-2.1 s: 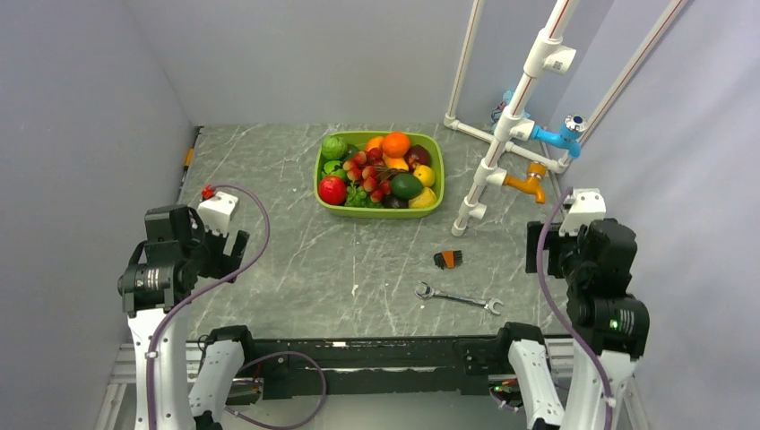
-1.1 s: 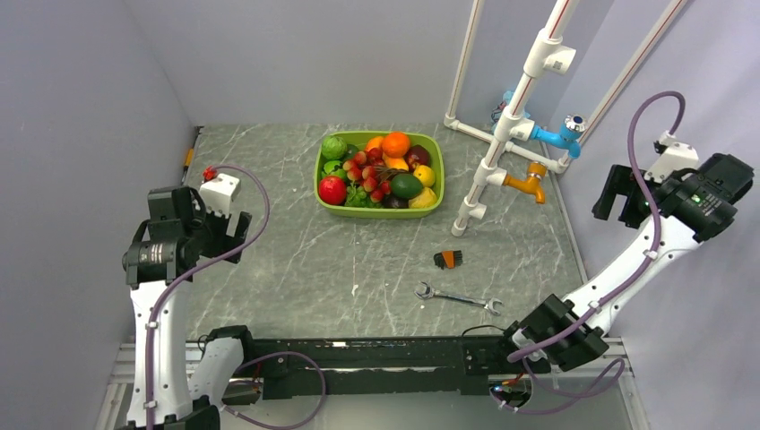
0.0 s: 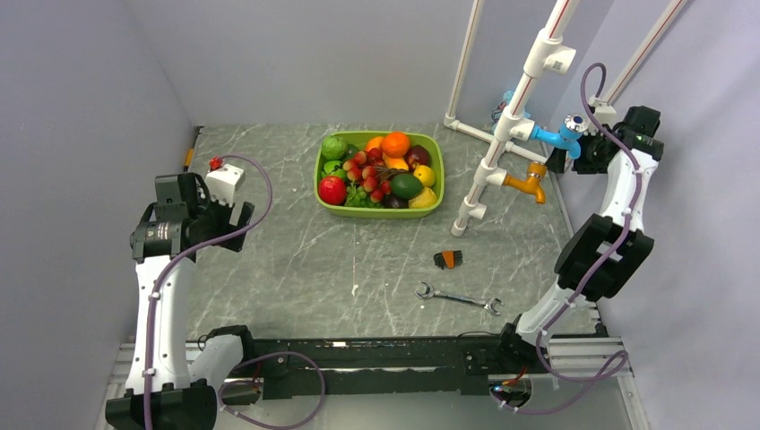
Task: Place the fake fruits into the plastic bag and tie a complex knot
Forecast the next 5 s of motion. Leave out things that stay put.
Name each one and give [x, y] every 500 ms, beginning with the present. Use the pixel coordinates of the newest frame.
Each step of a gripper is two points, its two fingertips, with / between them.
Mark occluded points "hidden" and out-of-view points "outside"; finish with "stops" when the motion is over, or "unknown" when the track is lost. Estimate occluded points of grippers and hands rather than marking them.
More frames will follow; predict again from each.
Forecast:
light blue plastic bag: [508, 112] [508, 112] [508, 112] [508, 112] [508, 112] [515, 121] [532, 141] [551, 163] [559, 192] [541, 224] [518, 246]
robot's left gripper: [207, 221]/[244, 234] [210, 216]/[246, 227] [216, 218]/[251, 227] [220, 223]/[255, 231] [222, 223]/[256, 230] [222, 221]/[256, 228] [219, 219]/[255, 227] [220, 220]/[256, 229] [221, 228]/[257, 238] [220, 236]/[257, 247] [218, 236]/[255, 249]
robot's right gripper: [546, 166]/[574, 167] [523, 149]/[547, 150] [513, 146]/[537, 151] [507, 133]/[530, 139] [502, 123]/[525, 129] [516, 135]/[516, 136] [546, 125]/[546, 125] [561, 163]/[561, 163] [570, 215]/[570, 215] [548, 240]/[548, 240] [536, 264]/[536, 264]

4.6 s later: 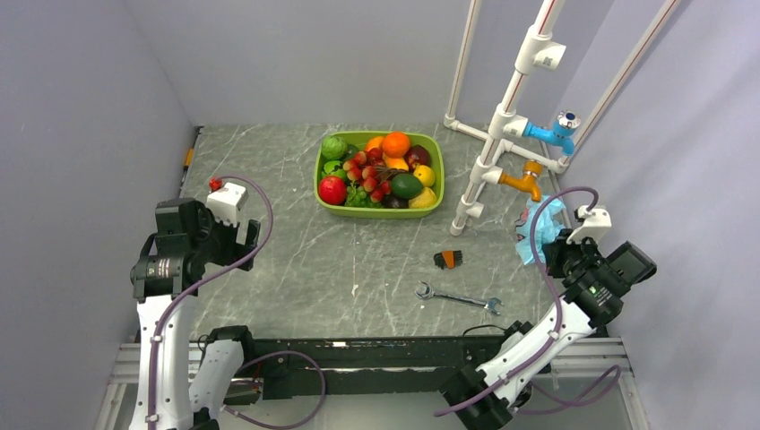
light blue plastic bag: [539, 230] [510, 252] [476, 245] [442, 238] [376, 241] [323, 227] [312, 216] [299, 217] [299, 214] [297, 208] [297, 205]
robot's left gripper: [220, 236]/[256, 248] [218, 236]/[255, 249] [218, 234]/[254, 249] [217, 234]/[253, 251] [231, 228]/[264, 247] [223, 203]/[260, 218] [239, 181]/[263, 186] [293, 222]/[300, 223] [273, 204]/[273, 204] [292, 219]/[292, 219] [224, 170]/[244, 180]
robot's right gripper: [546, 246]/[546, 246] [528, 265]/[529, 265] [515, 251]/[515, 251] [462, 244]/[462, 243] [397, 254]/[397, 254] [337, 215]/[337, 214] [335, 210]/[335, 209] [313, 216]/[313, 215] [331, 229]/[338, 190] [309, 221]/[309, 216] [340, 217]/[340, 216]

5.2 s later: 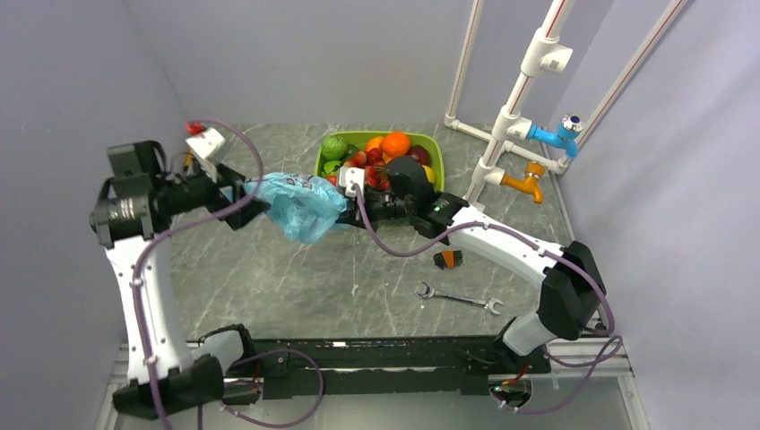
light blue plastic bag: [298, 205] [305, 211] [300, 206] [285, 197] [285, 211] [282, 217] [280, 208] [278, 197] [272, 201] [265, 207] [270, 213]
robot's left gripper: [245, 178]/[269, 202] [239, 194]/[239, 194] [238, 181]/[264, 206] [269, 197]/[283, 239] [268, 216]/[268, 216] [259, 200]/[259, 200] [266, 196]/[266, 196] [217, 158]/[217, 158] [232, 168]/[232, 168] [234, 169]/[234, 169] [217, 173]/[217, 173]
robot's right gripper: [335, 219]/[335, 219] [349, 223]/[349, 223] [345, 220]/[345, 220] [327, 216]/[327, 216] [324, 231]/[324, 225] [338, 200]/[346, 167] [302, 216]/[303, 176] [351, 211]/[351, 211] [333, 211]/[337, 172] [325, 234]/[328, 209] [346, 184]/[346, 184]

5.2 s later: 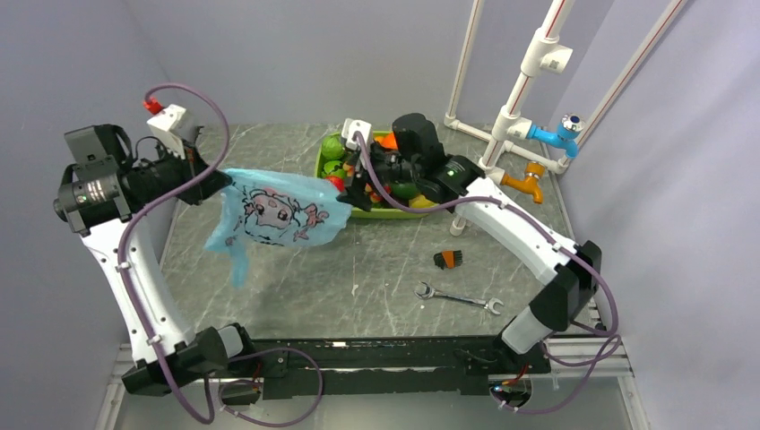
light blue plastic bag: [275, 215] [292, 221] [317, 217] [329, 204] [325, 210] [306, 208] [289, 201] [287, 200] [286, 197] [286, 188] [284, 182]
robot's left gripper: [231, 177]/[231, 177] [264, 179]/[264, 179] [210, 167]/[239, 189] [256, 193]/[273, 219] [231, 227]/[231, 227] [223, 205]/[223, 205] [221, 190]/[221, 190] [224, 189]/[224, 189] [201, 180]/[229, 178] [259, 235]/[282, 256] [244, 217]/[275, 223]
robot's right gripper: [337, 198]/[346, 166] [256, 209]/[259, 177] [294, 174]/[295, 174] [297, 163]/[297, 163] [322, 156]/[322, 155] [317, 167]/[340, 144] [355, 231]/[364, 203] [331, 246]/[341, 218] [335, 212]/[335, 212] [319, 189]/[319, 189] [313, 182]/[313, 182]

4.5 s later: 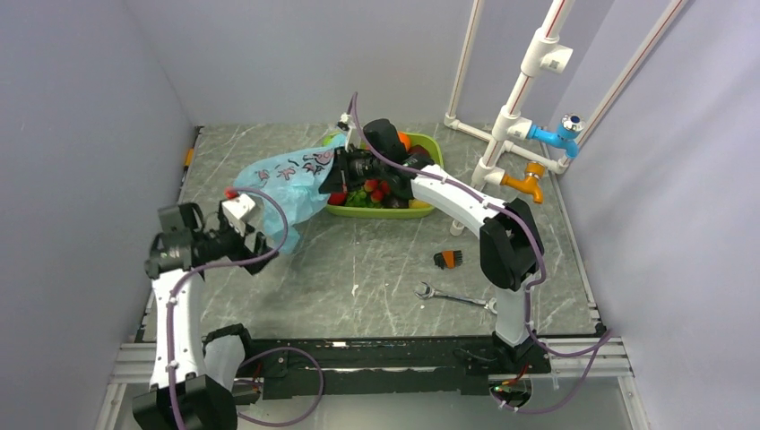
light blue plastic bag: [286, 189] [284, 182] [278, 180] [276, 184] [284, 181] [275, 179] [266, 178] [267, 195] [264, 197] stops
robot's left gripper: [255, 229]/[278, 251] [244, 219]/[276, 225] [237, 222]/[237, 222] [206, 239]/[206, 239] [214, 252]/[214, 252] [258, 277]/[258, 277] [243, 230]/[243, 230] [226, 244]/[240, 234] [202, 212]/[234, 224] [243, 214]/[268, 237] [261, 208]/[270, 216]
robot's right gripper: [320, 190]/[320, 190] [314, 183]/[314, 183] [311, 167]/[311, 167] [325, 151]/[325, 152] [325, 129]/[325, 129] [296, 96]/[296, 96] [241, 166]/[263, 146] [279, 177]/[298, 150] [316, 242]/[337, 222] [298, 227]/[327, 219] [301, 227]/[331, 221]

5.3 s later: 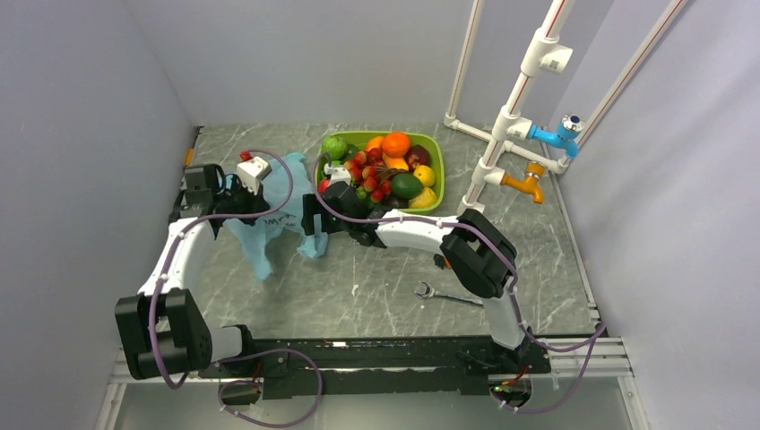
light blue plastic bag: [274, 209] [246, 197] [270, 221] [270, 209] [272, 195] [268, 196] [289, 203] [310, 228] [298, 234] [287, 241] [276, 247]
robot's left gripper: [270, 206]/[270, 206] [230, 189]/[230, 189] [248, 211]/[248, 211] [244, 198]/[244, 198] [249, 185]/[249, 185] [255, 181]/[255, 181] [206, 183]/[206, 183] [240, 208]/[240, 208] [242, 216]/[243, 216] [246, 179]/[268, 209] [267, 189]/[269, 192]
robot's right gripper: [304, 222]/[333, 216] [355, 240]/[366, 235] [326, 212]/[351, 203] [330, 184]/[360, 177] [280, 197]/[311, 196] [296, 201]/[314, 200] [359, 216]/[359, 216] [341, 223]/[366, 202] [322, 203]/[323, 200] [294, 187]/[294, 187] [293, 208]/[294, 199]

